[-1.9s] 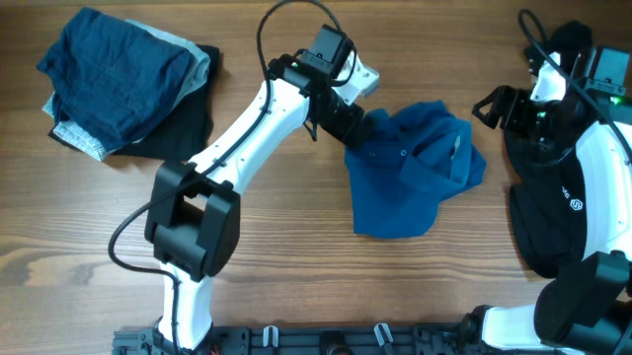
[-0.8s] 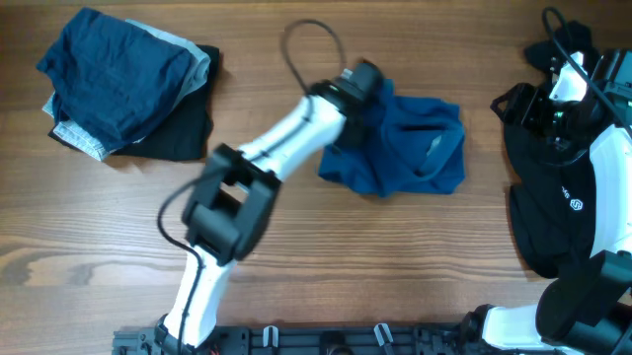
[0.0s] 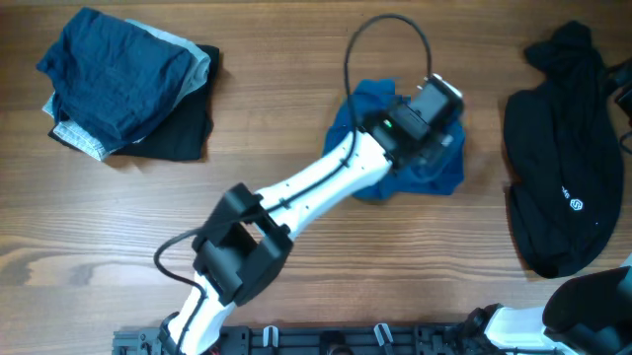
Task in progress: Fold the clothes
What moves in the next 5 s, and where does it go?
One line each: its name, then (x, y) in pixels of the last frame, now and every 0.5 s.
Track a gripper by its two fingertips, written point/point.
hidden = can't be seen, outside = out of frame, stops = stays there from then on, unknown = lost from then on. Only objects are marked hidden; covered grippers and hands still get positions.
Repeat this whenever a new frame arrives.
blue polo shirt: (393, 142) (393, 142) (369, 131) (334, 121) (303, 111) (294, 106) (271, 92) hidden (44, 12) (44, 12) (60, 30)
robot's left gripper: (402, 114)/(434, 138) (444, 160)/(471, 179) (414, 145)/(415, 145) (344, 124)/(357, 145) (352, 142)/(371, 155) (324, 125)/(348, 137) (315, 119)/(316, 120) outside outside outside outside
robot's right gripper: (605, 73)/outside (604, 74)/outside (603, 72)/outside (600, 70)/outside (598, 68)/(630, 106) (598, 68)/(629, 105) (598, 68)/(630, 105) (596, 67)/(627, 104) (587, 65)/(619, 101) (570, 67)/(601, 101) (567, 69)/(600, 102)

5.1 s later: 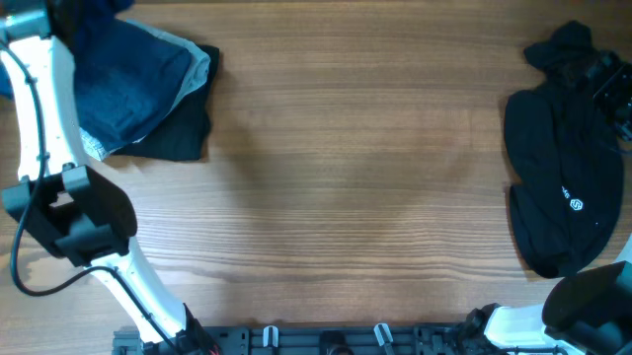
blue polo shirt: (64, 35) (109, 57) (111, 58) (114, 60) stops
robot's left gripper: outside (161, 58)/(169, 59) (150, 34)/(200, 34) (72, 5)/outside (97, 52)/(140, 41) outside (96, 30)/(154, 21) stops
robot's right gripper: (568, 68)/(601, 102) (568, 67)/(601, 101) (568, 67)/(601, 101) (570, 64)/(604, 97) (572, 63)/(605, 95) (597, 23)/outside (530, 93)/(608, 49) (533, 92)/(609, 61) (446, 157)/(508, 127) (428, 191)/(481, 171) (428, 193)/(479, 177)

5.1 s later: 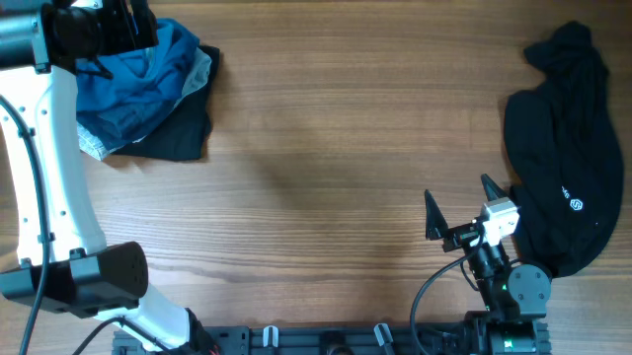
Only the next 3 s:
robot's left gripper: (96, 31)/(155, 21) (96, 31)/(155, 21) (110, 6)/(172, 1) (164, 45)/(222, 51) (192, 159)/(241, 171) (194, 184)/(241, 195) (192, 185)/(240, 198)

